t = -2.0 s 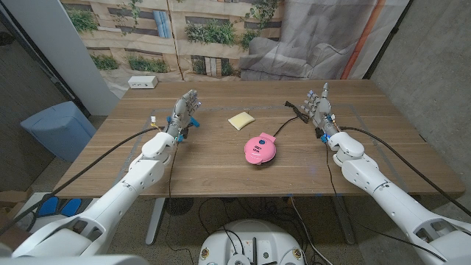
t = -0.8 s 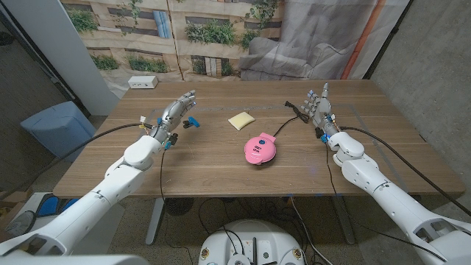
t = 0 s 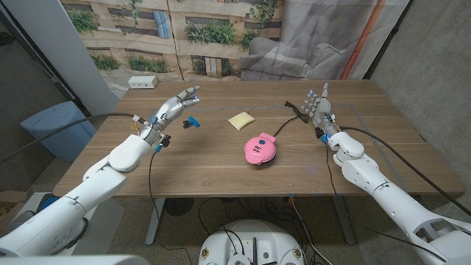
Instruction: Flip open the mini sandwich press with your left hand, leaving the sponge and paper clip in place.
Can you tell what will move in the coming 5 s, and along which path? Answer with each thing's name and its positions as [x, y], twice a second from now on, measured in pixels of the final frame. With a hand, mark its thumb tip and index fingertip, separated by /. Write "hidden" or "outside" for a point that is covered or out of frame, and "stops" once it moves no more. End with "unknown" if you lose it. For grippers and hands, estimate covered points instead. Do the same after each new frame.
left robot hand: [199, 100]/[199, 88] [205, 109]/[205, 91] [211, 121]/[214, 97] [219, 137]/[224, 110] [226, 151]/[237, 120] [233, 161]/[244, 131] [238, 166]/[249, 137] [241, 167]/[253, 138] [244, 167]/[256, 140] [249, 167]/[260, 142] [252, 166]/[264, 143]

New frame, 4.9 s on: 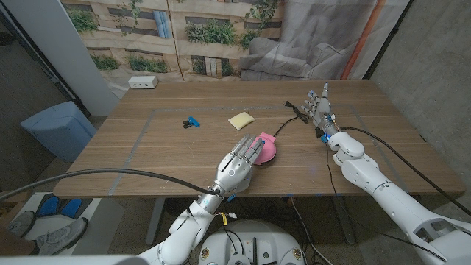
left robot hand: [252, 166]/[264, 142] [252, 166]/[263, 145] [254, 163]/[264, 143] [254, 161]/[264, 141] [254, 159]/[264, 139] [255, 157]/[264, 138] [256, 153]/[266, 133] [257, 148]/[268, 129] [259, 144]/[270, 125] [260, 139]/[271, 120] [263, 133]/[274, 115]

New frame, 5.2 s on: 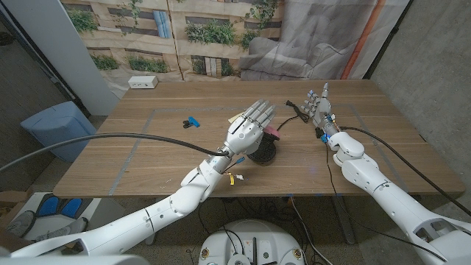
left robot hand: [264, 130]/[275, 113] [269, 126]/[280, 113] [272, 125]/[284, 111] [275, 124]/[289, 109] [278, 124]/[292, 108] [280, 124]/[294, 108] [280, 124]/[294, 107] [279, 124]/[292, 107] [273, 125]/[285, 106] [263, 123]/[274, 102] [253, 116]/[258, 95]

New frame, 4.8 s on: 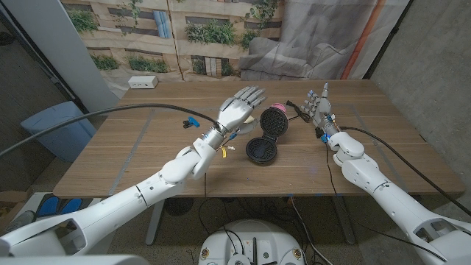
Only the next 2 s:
left robot hand: [258, 120]/[266, 98] [247, 111]/[247, 91] [233, 107]/[227, 86] [219, 104]/[213, 87] [212, 102]/[205, 91]

